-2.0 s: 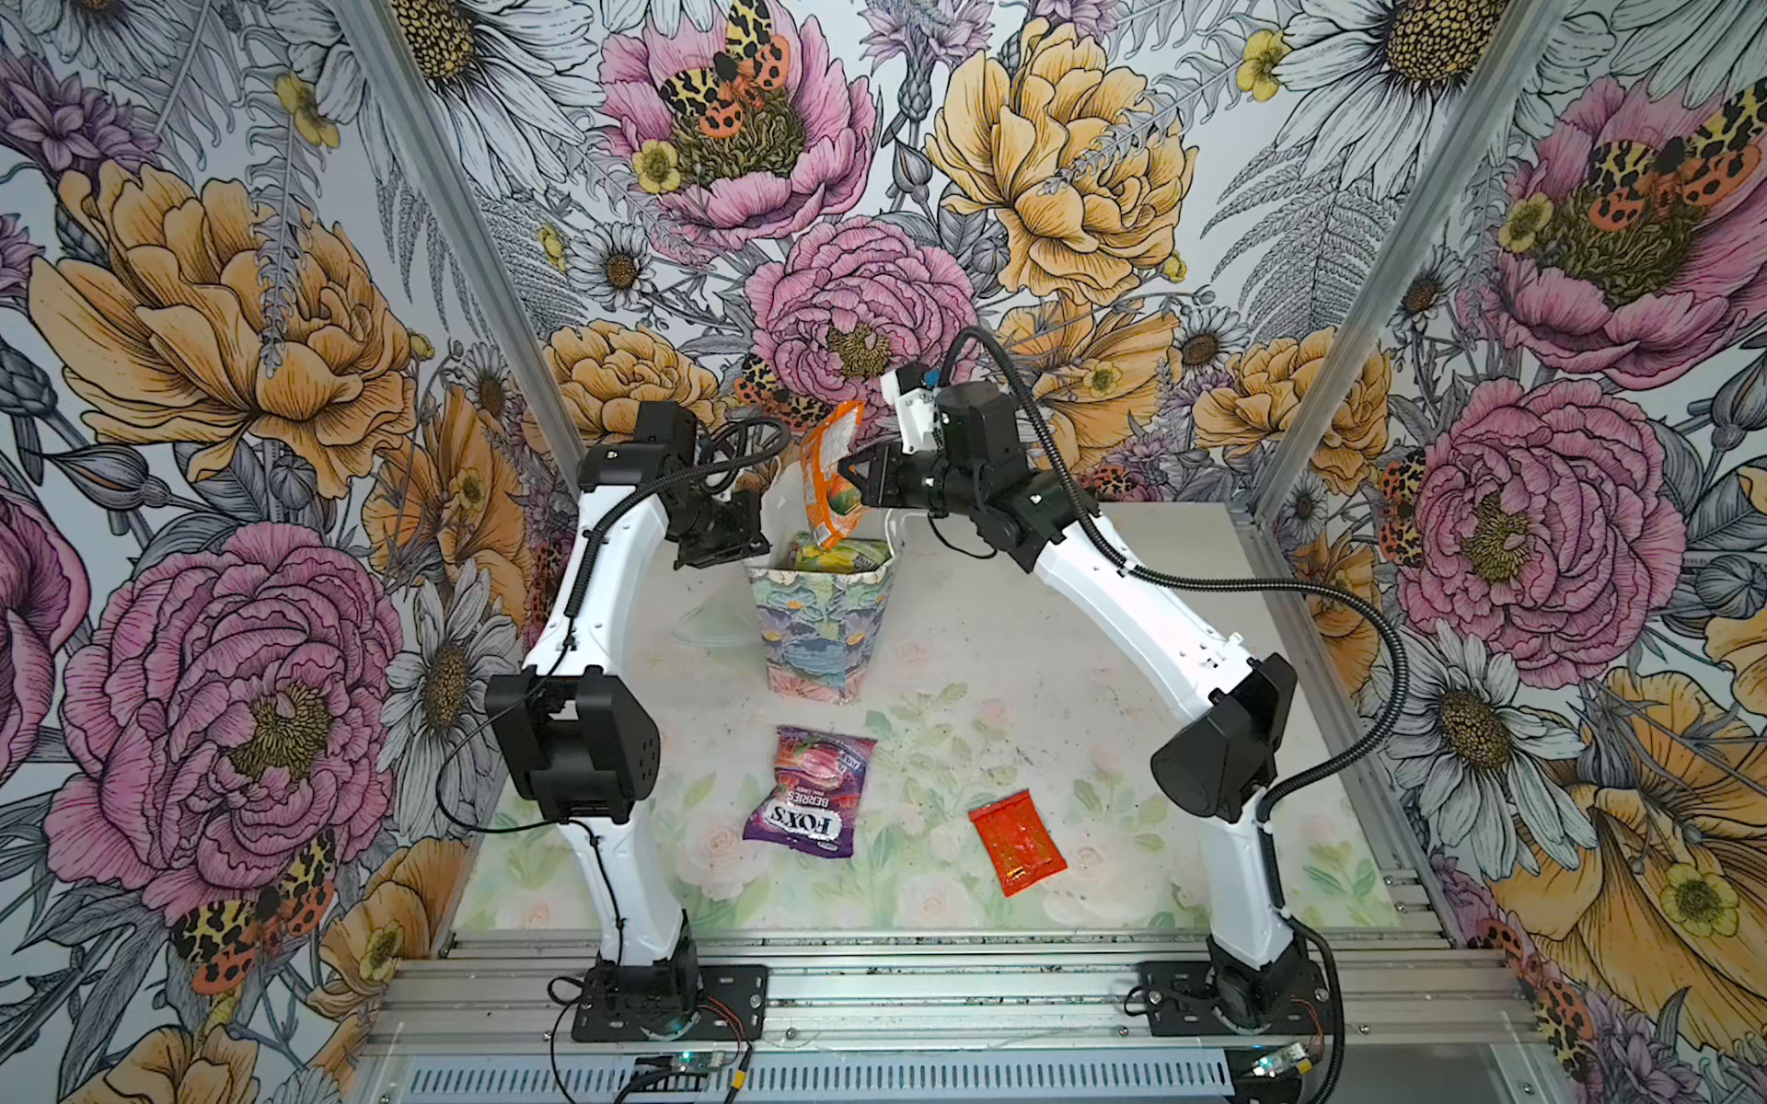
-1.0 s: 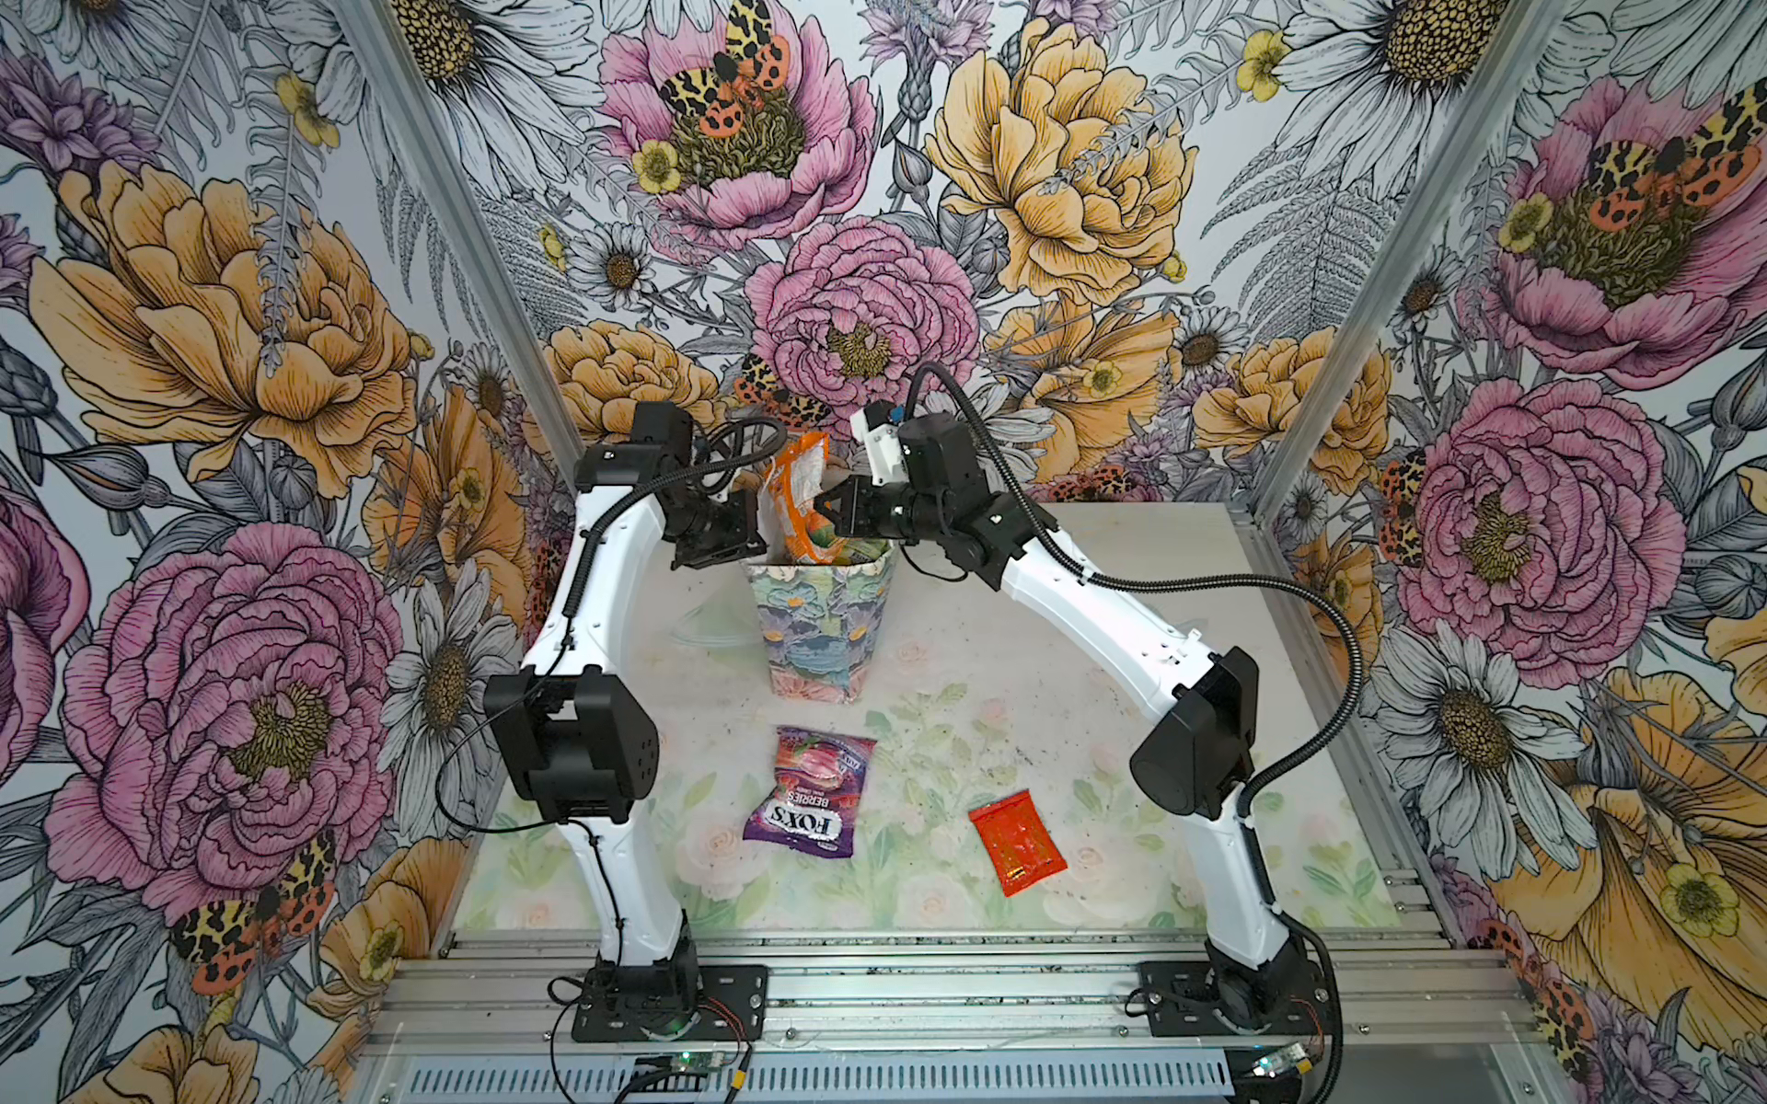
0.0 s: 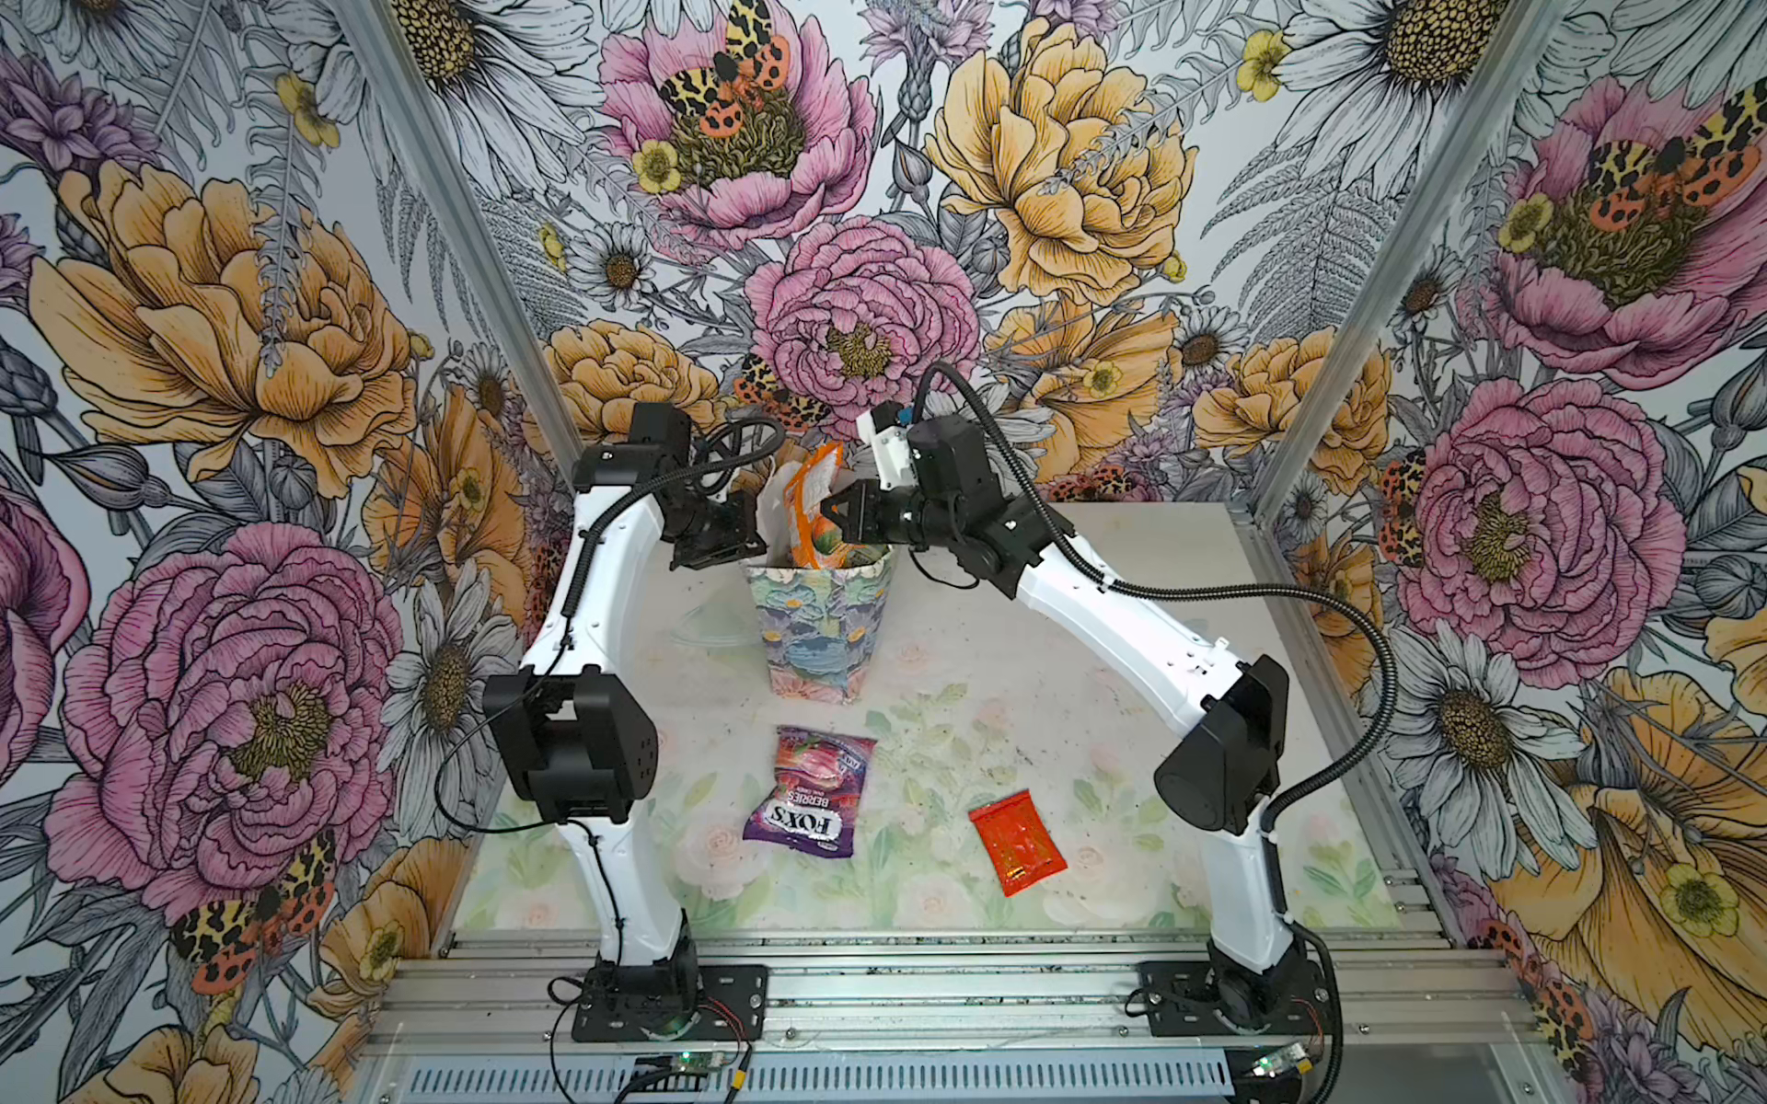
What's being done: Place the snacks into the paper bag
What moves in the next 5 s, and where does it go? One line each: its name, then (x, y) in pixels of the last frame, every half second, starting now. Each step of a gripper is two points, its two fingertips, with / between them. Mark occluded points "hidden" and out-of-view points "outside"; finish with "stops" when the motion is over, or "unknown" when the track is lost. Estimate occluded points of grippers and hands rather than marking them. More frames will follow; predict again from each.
orange snack bag: (814, 511) (816, 530) (817, 560) stops
purple Fox's candy bag: (812, 792) (812, 792) (812, 792) (812, 792) (812, 792) (811, 792) (809, 792) (806, 792) (804, 792) (819, 777) (881, 716)
robot's right gripper: (822, 507)/(823, 507) (819, 512)/(822, 513) (803, 488)/(852, 490) (865, 545)/(917, 541) (874, 733)/(922, 733) (848, 749)/(888, 755) (838, 754)/(872, 766) (836, 750)/(854, 758) (829, 746)/(847, 757) (841, 728)/(842, 728) (907, 678)/(909, 678)

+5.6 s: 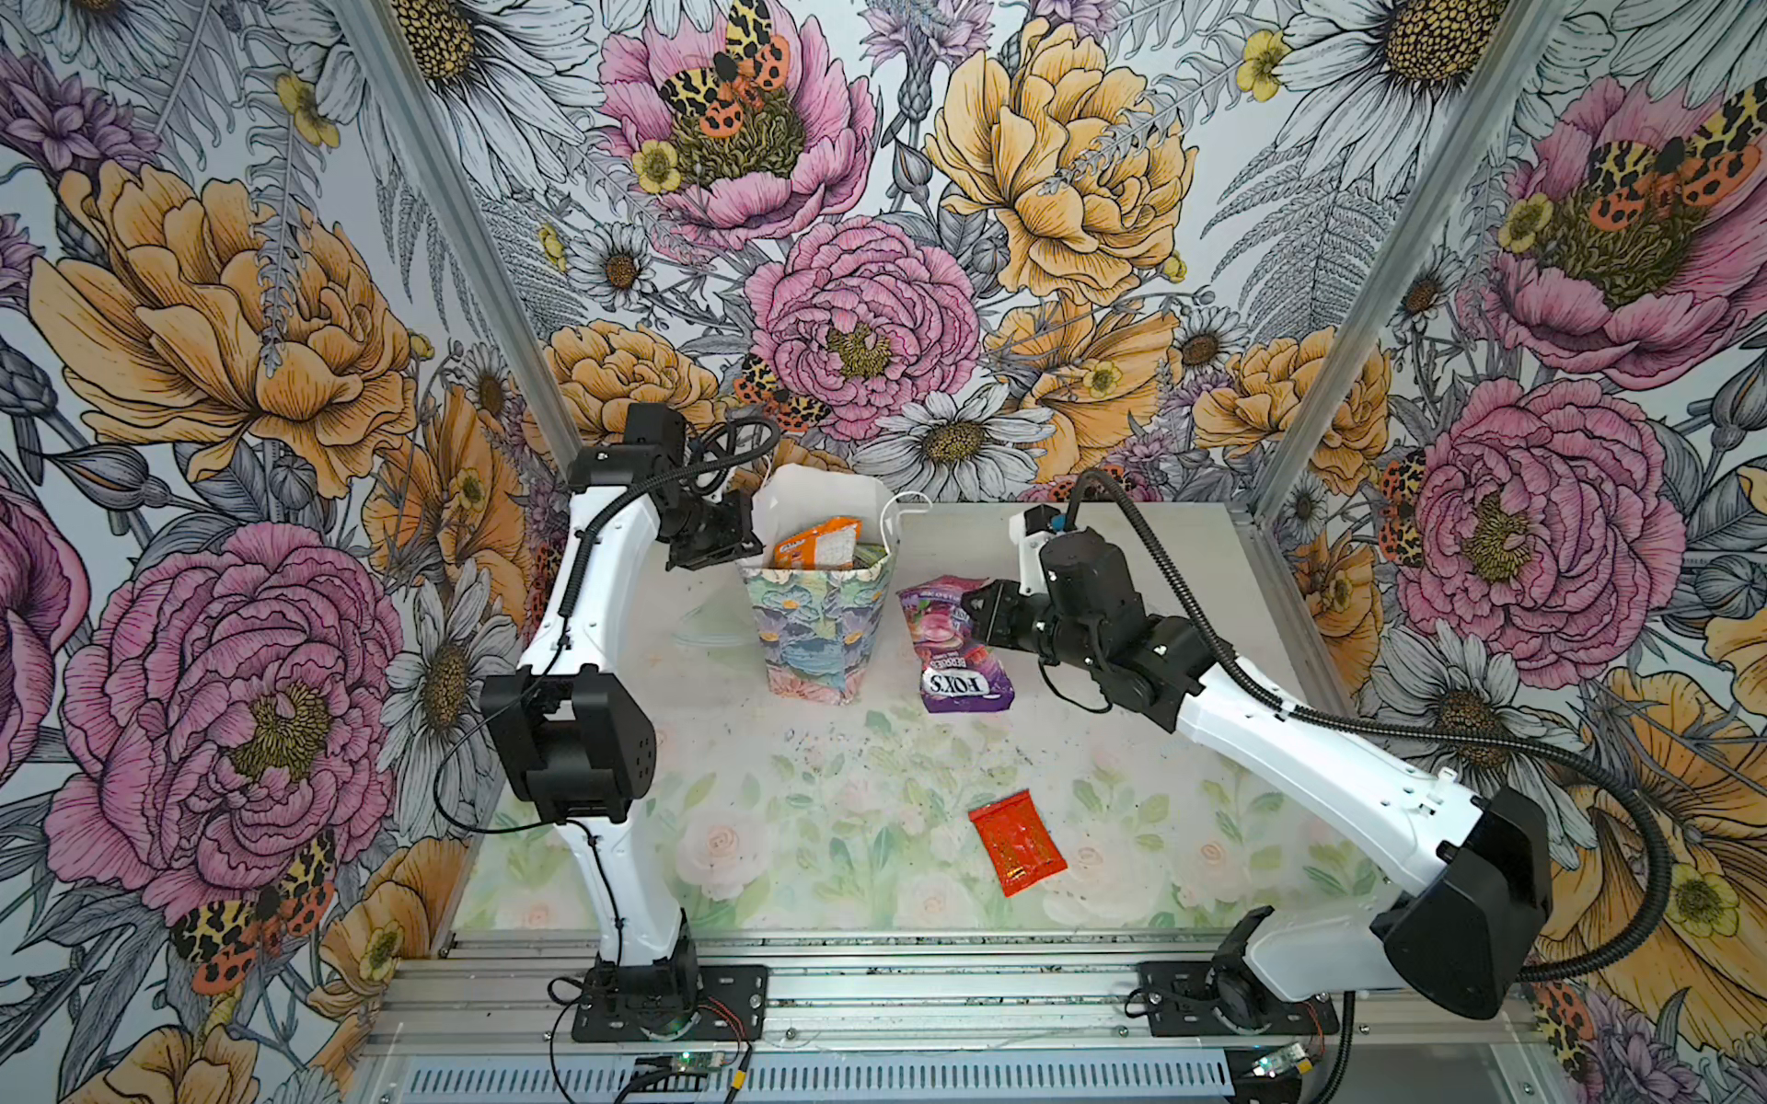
purple Fox's candy bag: (953, 646) (896, 579) (839, 511) (831, 478) (824, 477) (803, 508) (799, 529) (809, 534) (816, 540) stops
robot's right gripper: (963, 600)/(964, 600) (919, 529)/(920, 529) (855, 464)/(856, 464) (852, 415)/(853, 415) (822, 440)/(823, 440) (810, 456)/(811, 457) (820, 496)/(821, 496) (832, 498)/(833, 499) (838, 491)/(859, 495) (844, 464)/(877, 469) (846, 476)/(880, 477)

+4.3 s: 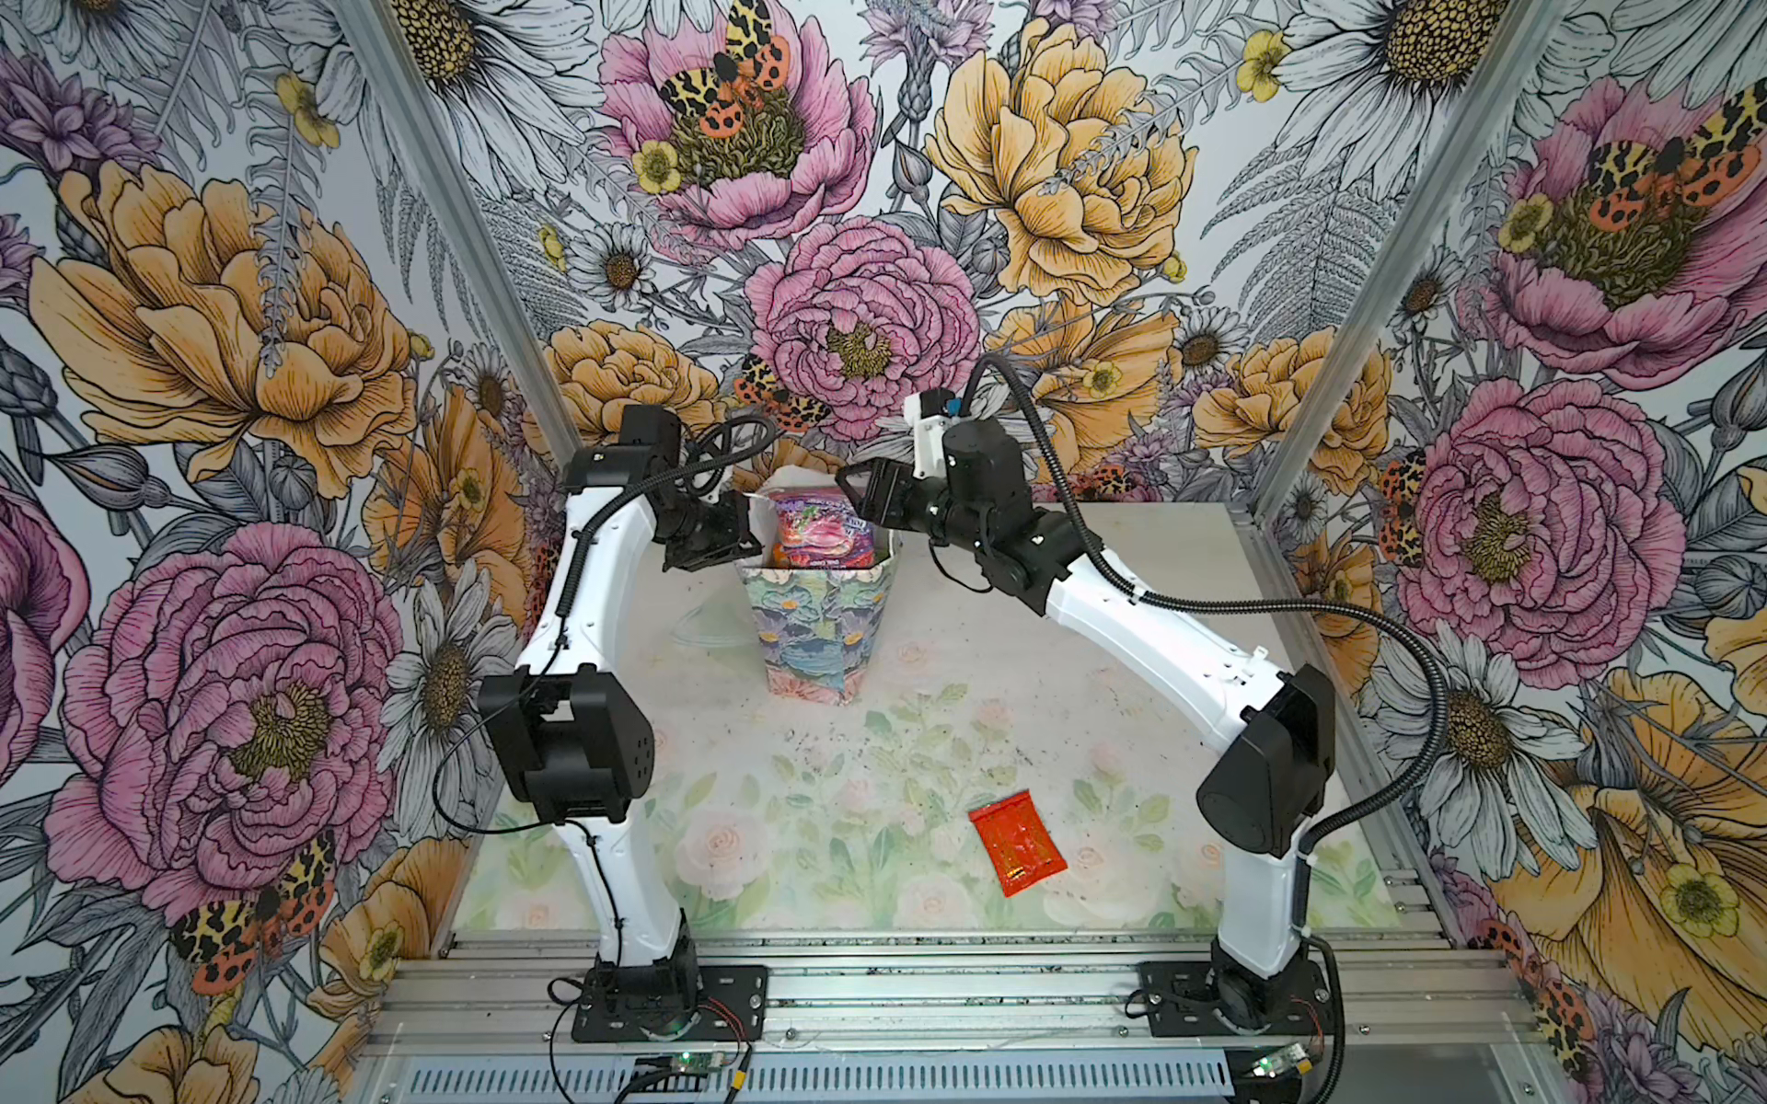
small red snack packet: (1016, 842) (1016, 842) (1016, 842) (1016, 842) (1016, 842) (1016, 842) (1016, 842) (1006, 809) (966, 725) (878, 586) (810, 518)
robot's right gripper: (841, 472)/(875, 479) (844, 472)/(878, 474) (852, 497)/(888, 496) (870, 505)/(907, 501) (987, 685)/(1033, 680) (1006, 825)/(1049, 821) (1016, 840)/(1055, 837) (1024, 833)/(1029, 832) (977, 728)/(981, 728) (891, 581)/(896, 580) (823, 511)/(827, 509)

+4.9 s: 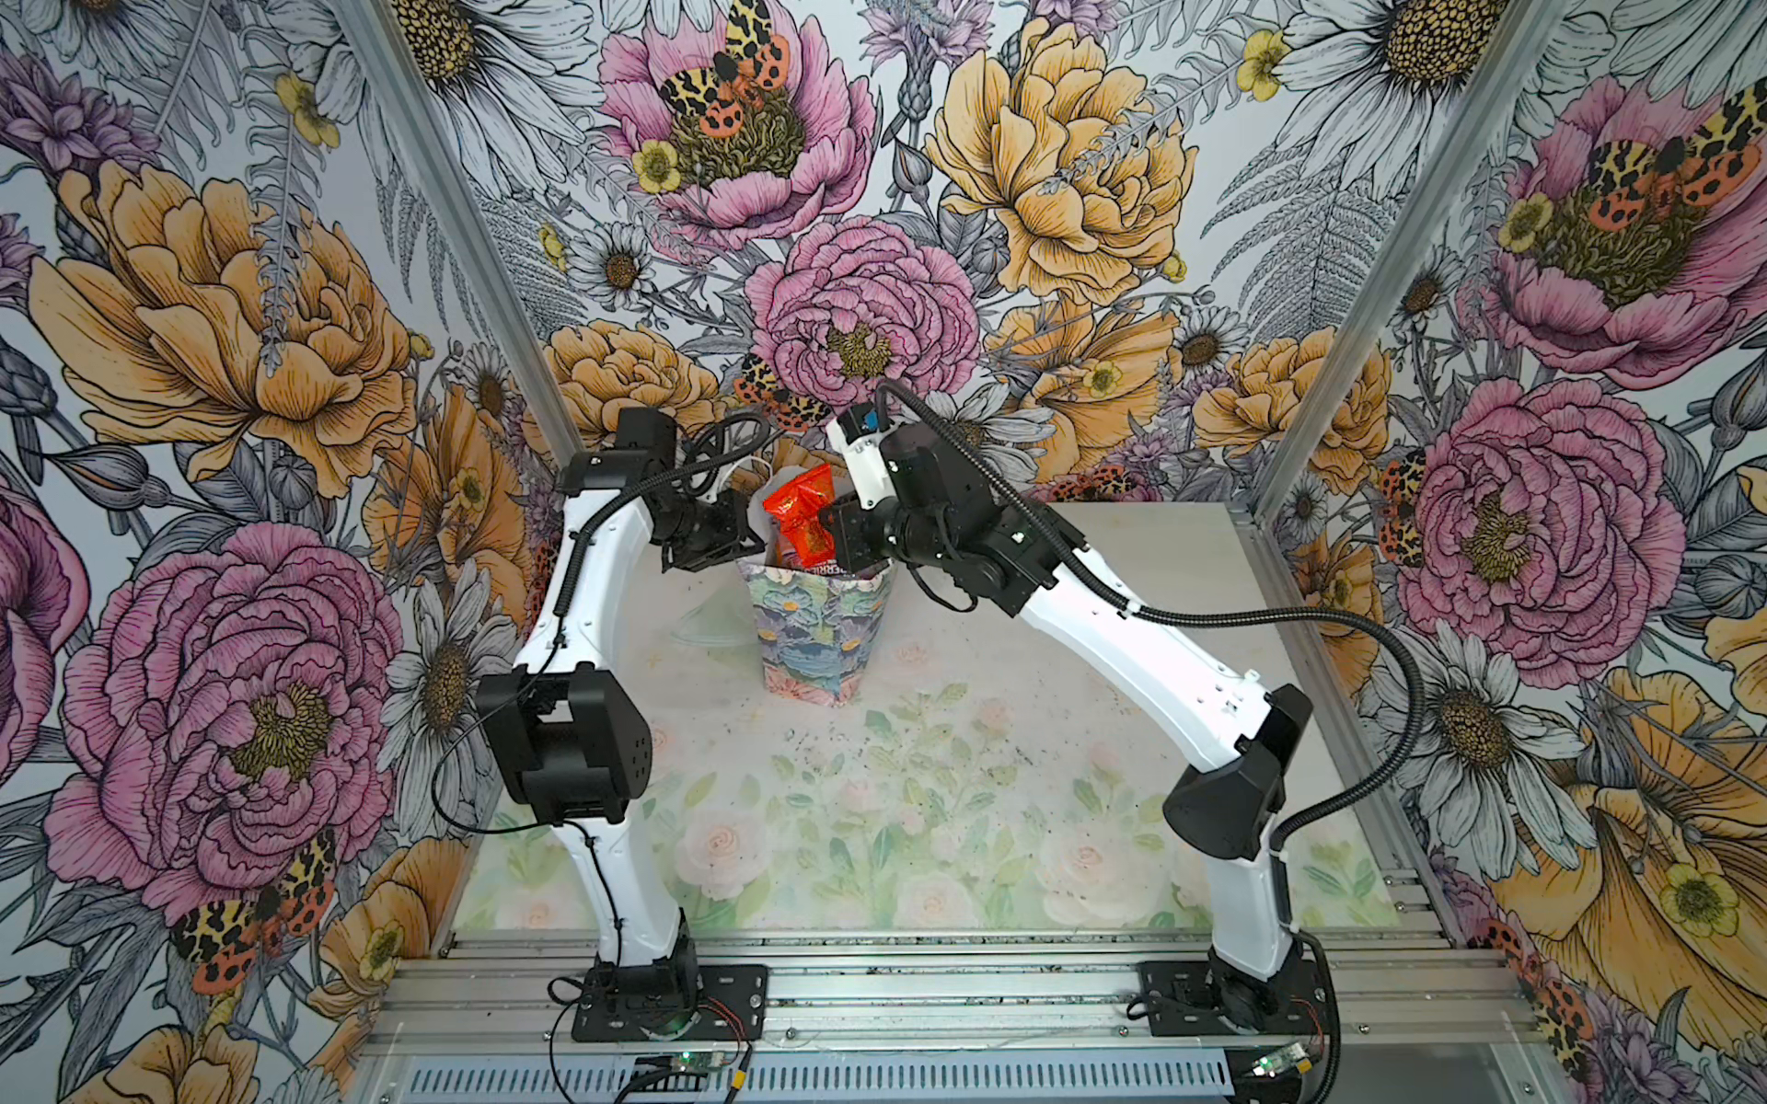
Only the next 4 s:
robot's left gripper: (761, 548)/(762, 548) (758, 548)/(759, 548) (759, 549)/(759, 548) (742, 548)/(768, 537) (717, 543)/(776, 518) (656, 567)/(724, 553) (645, 670)/(711, 648) (646, 674)/(713, 657) (656, 658)/(723, 648)
robot's right gripper: (826, 513)/(830, 511) (843, 501)/(847, 500) (817, 514)/(858, 503) (840, 438)/(907, 416) (911, 477)/(985, 449) (1068, 566)/(1146, 558) (1157, 651)/(1237, 661) (1164, 658)/(1239, 669) (1157, 636)/(1230, 646)

